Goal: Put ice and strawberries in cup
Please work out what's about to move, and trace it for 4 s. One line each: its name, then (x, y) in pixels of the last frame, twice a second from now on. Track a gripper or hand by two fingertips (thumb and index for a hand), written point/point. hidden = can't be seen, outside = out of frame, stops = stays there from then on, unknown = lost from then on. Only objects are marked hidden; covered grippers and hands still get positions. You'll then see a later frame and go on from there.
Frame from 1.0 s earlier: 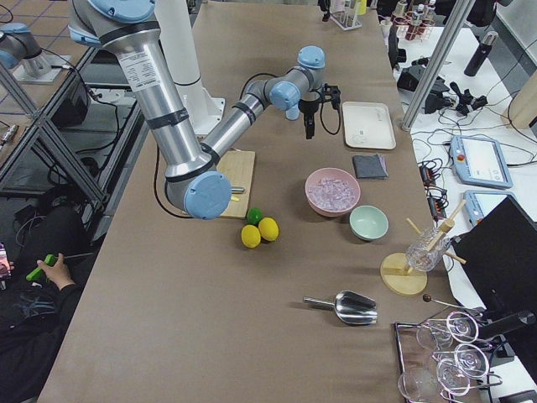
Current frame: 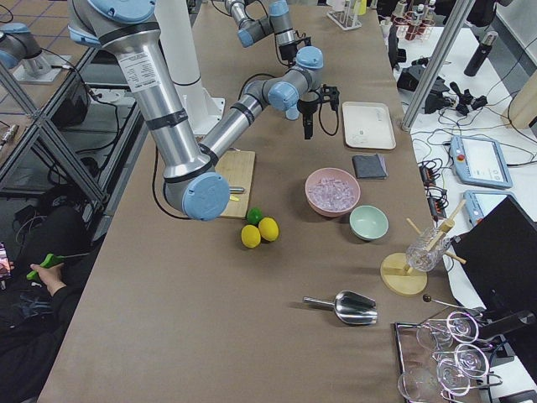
green-handled reacher tool: (67, 259) (68, 258) (70, 248) (74, 218) (80, 213) (87, 210) stops
human hand: (62, 264)/(32, 265) (62, 263)/(34, 265) (60, 260)/(35, 267) (54, 254)/(33, 271) (58, 256)/(38, 270) (63, 258)/(44, 269) stops
robot's left gripper: (298, 87)/(298, 88) (298, 93)/(298, 95) (296, 89)/(295, 93) (304, 72)/(300, 78) (319, 37)/(316, 45) outside/(316, 1) outside outside outside
robot's right gripper: (306, 121)/(307, 138) (303, 119)/(305, 137) (303, 118)/(305, 136) (309, 124)/(311, 142) (315, 160)/(321, 179) (306, 217)/(313, 242) (287, 258)/(287, 289) (281, 264)/(280, 295) (281, 264)/(280, 295)

